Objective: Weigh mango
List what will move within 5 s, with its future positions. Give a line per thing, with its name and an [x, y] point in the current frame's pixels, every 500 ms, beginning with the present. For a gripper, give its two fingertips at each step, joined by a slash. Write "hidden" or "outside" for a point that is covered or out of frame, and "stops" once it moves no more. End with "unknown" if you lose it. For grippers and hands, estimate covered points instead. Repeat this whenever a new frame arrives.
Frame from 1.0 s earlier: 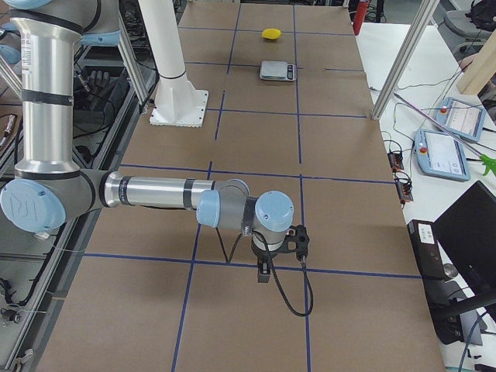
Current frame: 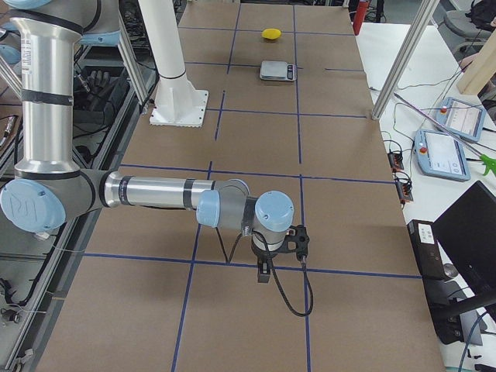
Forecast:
yellow mango: [271, 34] [271, 34] [271, 34] [271, 34] [274, 38] [277, 42] [278, 49] [276, 60] [274, 66] stops
right gripper: outside [275, 17]/[276, 12] [274, 24]/[274, 20] [271, 36]/[271, 32] [274, 41]/[274, 37] [277, 46]/[277, 41] [277, 53]/[278, 48] [275, 64]/[276, 59] [277, 60]/[277, 55] [284, 37]/[285, 32] [292, 14]/[292, 10]

